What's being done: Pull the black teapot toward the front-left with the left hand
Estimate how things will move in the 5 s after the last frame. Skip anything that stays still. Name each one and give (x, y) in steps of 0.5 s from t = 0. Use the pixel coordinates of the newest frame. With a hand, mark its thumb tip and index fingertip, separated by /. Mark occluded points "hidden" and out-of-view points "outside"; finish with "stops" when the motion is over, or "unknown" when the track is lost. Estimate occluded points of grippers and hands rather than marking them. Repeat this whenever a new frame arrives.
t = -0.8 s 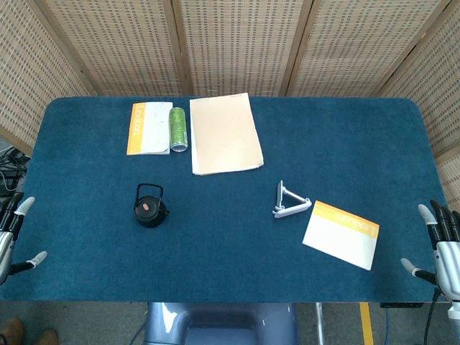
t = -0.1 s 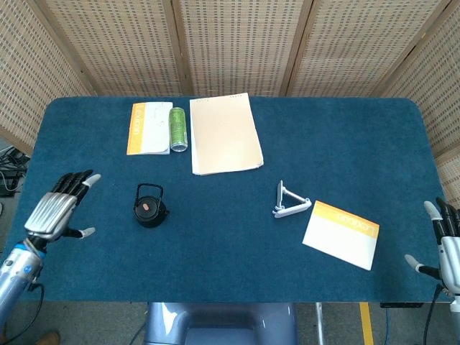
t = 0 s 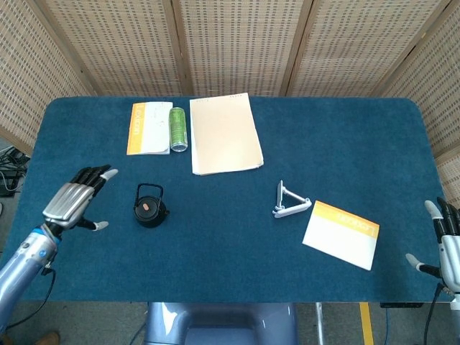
black teapot: (150, 209) (150, 209) (150, 209) (149, 213) (148, 220) stops
left robot hand: (107, 224)/(116, 171) (133, 221)/(145, 172) (153, 219)/(167, 174) (150, 221)/(163, 176) (142, 229)/(157, 181) (126, 254)/(148, 210) (120, 264)/(142, 228) (125, 264)/(144, 231) (130, 267)/(149, 234) stops

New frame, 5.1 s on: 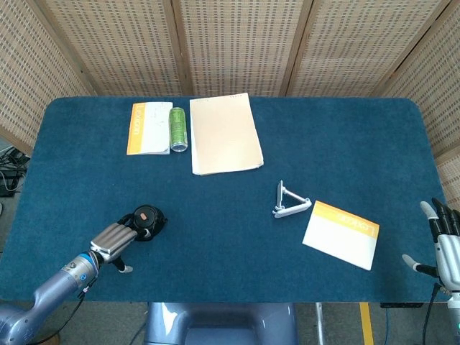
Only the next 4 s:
black teapot: (147, 223) (142, 223) (141, 221) (136, 226) (124, 231) (112, 227) (119, 226) (116, 222) (114, 226)
left robot hand: (132, 270)/(147, 235) (121, 267)/(137, 236) (119, 267)/(134, 236) (120, 261)/(124, 242) (121, 251)/(112, 241) (123, 240)/(101, 234) (117, 222)/(102, 233) (116, 216)/(101, 229) (116, 213)/(103, 226)

